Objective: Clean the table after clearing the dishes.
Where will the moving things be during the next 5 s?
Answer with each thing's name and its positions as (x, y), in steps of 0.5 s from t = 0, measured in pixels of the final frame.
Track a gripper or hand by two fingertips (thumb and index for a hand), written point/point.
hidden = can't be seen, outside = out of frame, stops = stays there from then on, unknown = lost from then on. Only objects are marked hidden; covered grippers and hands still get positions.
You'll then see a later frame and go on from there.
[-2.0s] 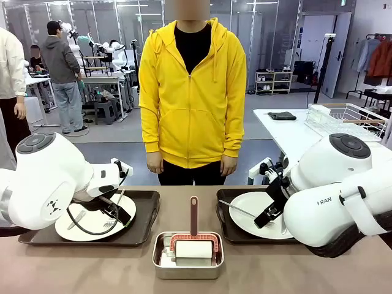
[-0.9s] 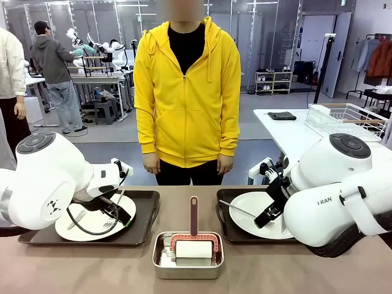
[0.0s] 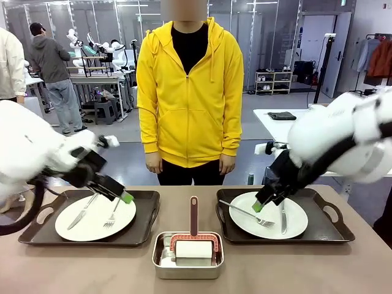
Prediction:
dark serving tray: (282, 216) (282, 216) (282, 216) (282, 216) (282, 216) (282, 216) (276, 212) (271, 208) (270, 180) (283, 149) (289, 136)
white plate: (268, 215) (268, 215) (268, 215) (268, 215) (268, 215) (268, 215) (265, 212) (262, 208) (266, 181) (284, 149) (287, 136)
silver fork: (249, 214) (249, 214) (249, 214) (249, 214) (249, 214) (249, 214) (247, 212) (245, 210) (257, 185) (282, 152) hidden
silver table knife: (284, 213) (284, 213) (284, 213) (284, 213) (284, 213) (284, 213) (279, 209) (274, 204) (269, 177) (285, 149) hidden
hand on the left: (162, 171)/(158, 173) (161, 171)/(157, 173) (163, 170)/(160, 173) (172, 169)/(168, 172) (187, 171)/(183, 175) (199, 178)/(198, 182) (207, 192)/(208, 199) (215, 207)/(217, 217) (242, 189)/(246, 197) (280, 157)/(283, 163) (299, 143)/(297, 148)
hand on the right: (220, 171)/(222, 175) (220, 171)/(222, 175) (222, 171)/(224, 175) (230, 171)/(232, 175) (257, 173)/(256, 179) (313, 171)/(315, 180) (311, 179)/(316, 185) (310, 187)/(318, 191) (291, 161)/(296, 165) (282, 133)/(286, 136) outside
robot's left gripper: (130, 200)/(116, 196) (59, 163)/(68, 176) outside outside stops
robot's right gripper: (277, 205)/(257, 210) (318, 187)/(312, 167) (382, 172)/(384, 144) outside outside stops

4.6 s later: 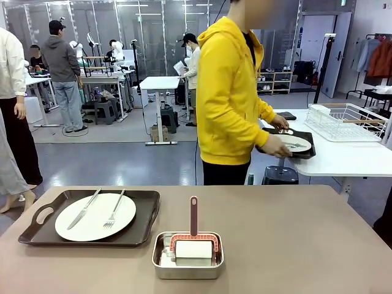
dark serving tray: (287, 143) (289, 135) (293, 132) (296, 130) stops
white plate: (288, 143) (287, 135) (292, 132) (295, 130) (296, 130) hidden hidden hidden (296, 130) stops
silver fork: (288, 146) hidden hidden (294, 131) hidden hidden hidden hidden (296, 130) stops
silver table knife: (290, 143) hidden hidden (293, 129) hidden hidden hidden hidden hidden hidden hidden
hand on the left: (288, 150)/(291, 156) (302, 141)/(298, 146) (307, 138)/(304, 143) (311, 136)/(307, 141) outside outside outside outside (295, 102)/(292, 108) outside outside
robot's right gripper: outside outside (344, 177)/(337, 156) (286, 198)/(273, 198) (246, 222)/(233, 235) (245, 221)/(232, 234) (234, 207)/(226, 225) (199, 194)/(199, 212) (191, 183)/(191, 200) (193, 183)/(190, 198) (194, 190)/(190, 204)

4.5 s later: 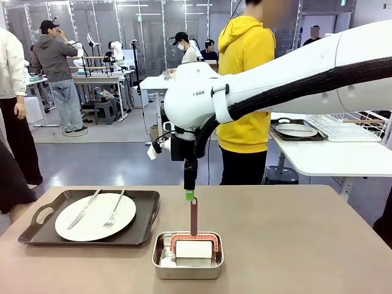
pink lint roller: (194, 239) (194, 239) (194, 239) (194, 239) (194, 239) (194, 239) (194, 239) (194, 239) (193, 235) (193, 219) (198, 198)
robot's right gripper: (193, 183)/(190, 198) (194, 190)/(190, 204) (198, 197)/(194, 211) (201, 198)/(197, 210) (200, 201)/(197, 212) (197, 205)/(193, 216) (196, 210)/(194, 218) (196, 214)/(194, 220) (194, 217)/(193, 219) (194, 194)/(193, 197) (206, 163)/(204, 165)

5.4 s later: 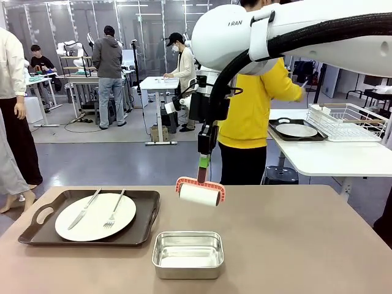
pink lint roller: (202, 184) (209, 170) (231, 178) (237, 193) (244, 201) (250, 197) (258, 197) (261, 196) (262, 195) (255, 209) (251, 216)
white plate: (296, 130) (296, 130) (296, 130) hidden hidden hidden (300, 116) (300, 115) (299, 114) (341, 110) (361, 110)
silver fork: (304, 85) (319, 101) hidden hidden hidden hidden hidden hidden hidden hidden hidden
dark gray cloth: hidden (273, 96) hidden hidden hidden hidden (301, 107) (300, 103) hidden hidden hidden
hand on the left: (304, 88)/(305, 94) (321, 97)/(320, 104) (314, 108)/(312, 113) outside outside outside (302, 110)/(303, 115) (303, 109)/(305, 114) outside outside outside
robot's right gripper: (206, 163)/(204, 165) (215, 154)/(212, 155) (243, 163)/(239, 163) (252, 174)/(247, 173) (258, 200)/(253, 197) (263, 196)/(258, 192) (277, 188)/(271, 184) (278, 186)/(273, 182) (278, 186)/(273, 182) (269, 196)/(264, 192) (265, 209)/(260, 205)

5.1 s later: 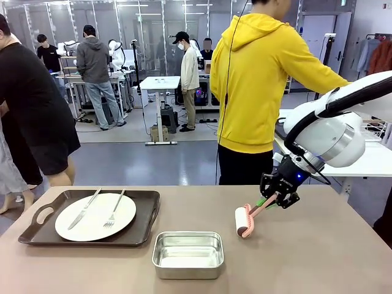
pink lint roller: (251, 217) (269, 216) (296, 215) (320, 212) (318, 189) (318, 185) (318, 185) (318, 185) (278, 193) (237, 202) (202, 211)
hand on the left: outside outside outside (252, 151)/(257, 153) (255, 152)/(260, 154) (253, 152)/(258, 153) (248, 152)/(244, 156) (175, 164)/(171, 167) (170, 170)/(166, 173) (165, 176)/(161, 180) (163, 181)/(159, 186)
hand on the right: outside outside outside (269, 110)/(273, 112) outside outside outside (232, 152)/(233, 156) (228, 163)/(230, 167) (223, 174)/(226, 178) (222, 183)/(225, 186)
robot's right gripper: (266, 209)/(260, 205) (284, 208)/(278, 205) (313, 206)/(306, 203) (336, 202)/(329, 201) (332, 174)/(326, 173) (332, 172)/(325, 172) (332, 172)/(326, 172) (332, 172)/(326, 172) (304, 168)/(299, 169) (241, 183)/(239, 186) (203, 188)/(202, 192)

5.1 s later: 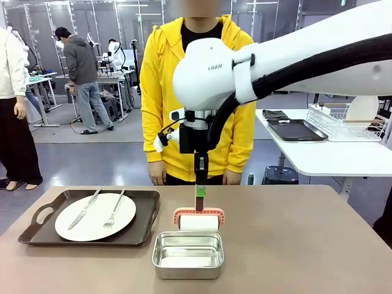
pink lint roller: (199, 213) (195, 225) (193, 236) stops
hand on the left: (165, 181)/(162, 186) (155, 183)/(151, 187) (146, 183)/(141, 187) (143, 184)/(140, 187) (145, 184)/(141, 188) (146, 184)/(143, 188) stops
hand on the right: (224, 183)/(227, 187) (225, 184)/(228, 187) (214, 185)/(217, 189) (212, 185)/(215, 189) (213, 184)/(216, 188) (214, 184)/(217, 188) stops
robot's right gripper: (201, 191)/(201, 195) (197, 204)/(196, 207) (194, 213)/(192, 217) (193, 209)/(189, 222) (190, 204)/(186, 218) (191, 200)/(186, 216) (191, 200)/(186, 216) (191, 200)/(186, 216) (192, 196)/(186, 211) (219, 164)/(204, 164) (271, 150)/(256, 135)

